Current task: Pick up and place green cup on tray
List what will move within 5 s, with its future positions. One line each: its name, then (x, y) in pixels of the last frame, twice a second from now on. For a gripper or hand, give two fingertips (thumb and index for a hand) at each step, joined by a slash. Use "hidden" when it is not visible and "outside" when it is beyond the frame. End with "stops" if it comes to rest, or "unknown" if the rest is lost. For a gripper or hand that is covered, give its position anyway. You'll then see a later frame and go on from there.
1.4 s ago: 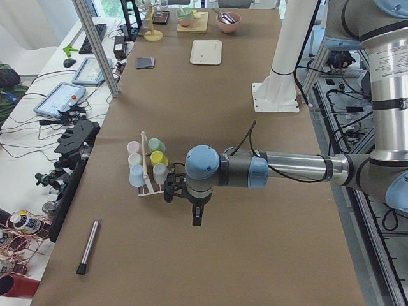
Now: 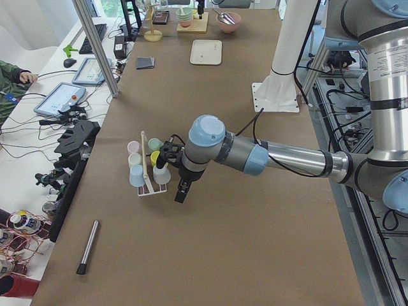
person's hand: (27, 81)/(33, 82) (31, 83)/(36, 83) (34, 85)/(40, 84) stops
robot's left gripper: (179, 201)/(187, 179) (173, 171)/(186, 158) (168, 150)/(184, 145) (160, 124)/(179, 129) (162, 118)/(179, 128) (163, 120)/(177, 132) (165, 122)/(177, 134) (165, 124)/(176, 136) (163, 127)/(173, 140) (161, 132)/(170, 145) (158, 133)/(167, 146)
robot's right gripper: (202, 19)/(203, 14) (203, 30)/(204, 24) (205, 40)/(206, 34) (206, 42)/(206, 37) stops

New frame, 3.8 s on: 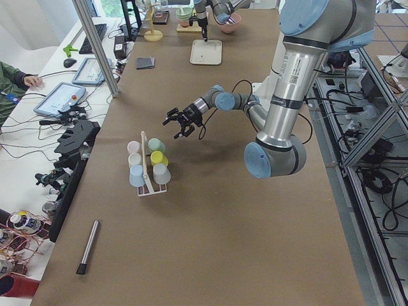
cream tray: (206, 52) (206, 52) (206, 52) (206, 53) (205, 54) (205, 56) (199, 61) (192, 67) (203, 86) (207, 91) (209, 94)
robot's left gripper: (164, 125)/(174, 138) (161, 130)/(171, 143) (159, 132)/(168, 145) (157, 134)/(165, 148) (153, 137)/(161, 151) (151, 139)/(159, 153) (150, 142)/(157, 156) (149, 144)/(157, 158) (149, 146)/(156, 157) (149, 145)/(155, 155) (149, 142)/(154, 152)
robot's right gripper: (207, 42)/(207, 40) (207, 42)/(207, 40) (207, 42)/(207, 40) (207, 42)/(207, 41) (206, 43)/(206, 42) (202, 43)/(202, 43) (192, 46)/(192, 46) (194, 58)/(194, 58) (202, 70)/(202, 70) (204, 75)/(204, 75) (205, 78)/(205, 78)

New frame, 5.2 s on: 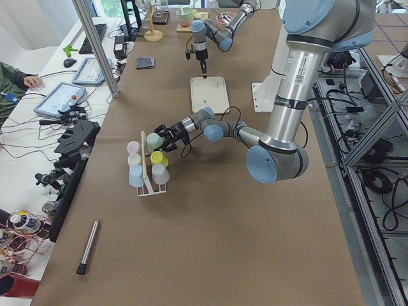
green cup: (155, 141) (154, 139) (154, 138) (154, 138) (154, 132) (154, 125) (155, 119) (156, 112) (157, 105) (160, 103) (163, 100)
person's hand: (35, 85)/(41, 84) (35, 85)/(41, 84) (35, 85)/(41, 84) (35, 85)/(41, 84) (35, 85)/(41, 85) (35, 86)/(41, 86) (26, 83)/(31, 84) (14, 78)/(15, 81) (4, 74)/(2, 78) outside outside
robot's left gripper: (149, 142)/(154, 151) (149, 139)/(154, 149) (148, 139)/(153, 149) (148, 138)/(153, 148) (149, 133)/(153, 143) (149, 125)/(153, 135) (150, 115)/(153, 125) (150, 108)/(154, 119) (151, 104)/(155, 115) (155, 102)/(158, 114) (157, 97)/(162, 109)
robot's right gripper: (206, 79)/(206, 78) (206, 79)/(205, 79) (205, 79)/(205, 79) (205, 80)/(205, 79) (205, 79)/(205, 79) (204, 80)/(204, 76) (199, 72)/(200, 68) (195, 58)/(196, 54) (197, 39)/(197, 34) (202, 20)/(201, 15) (210, 8)/(210, 2)

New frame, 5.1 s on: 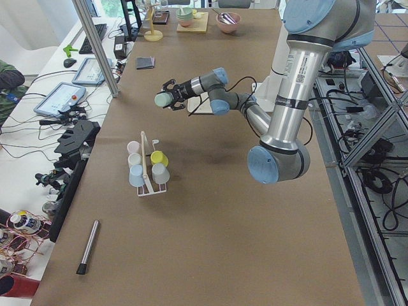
green cup: (164, 99) (170, 90) (179, 85) (189, 81) (195, 79) (197, 78) (199, 82) (201, 86) (203, 90) stops
robot's left gripper: (158, 96)/(163, 108) (164, 85)/(170, 96) (173, 77)/(181, 83) (185, 78)/(194, 78) (190, 79)/(199, 76) (193, 77)/(202, 74) (194, 81)/(204, 78) (197, 82)/(207, 79) (198, 84)/(208, 81) stops

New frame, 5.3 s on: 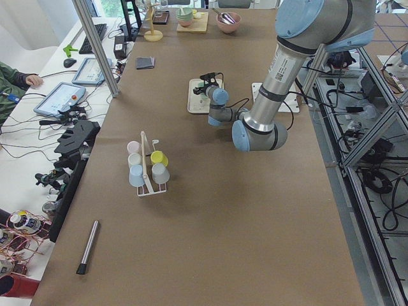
robot's left gripper: (197, 88)/(209, 84) (196, 90)/(209, 86) (197, 90)/(210, 87) (197, 83)/(210, 80) (185, 80)/(198, 76) (166, 88)/(180, 88) (147, 96)/(161, 101) (129, 105)/(143, 109) (122, 133)/(137, 128) (152, 183)/(161, 166) (193, 213)/(194, 191)

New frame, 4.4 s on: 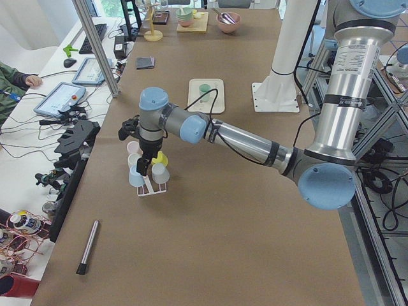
robot's left gripper: (140, 170)/(152, 155) (184, 208)/(187, 186) (198, 217)/(198, 195) (197, 220)/(197, 197) (198, 226)/(200, 203) (198, 229)/(201, 206) (193, 230)/(196, 206) stops

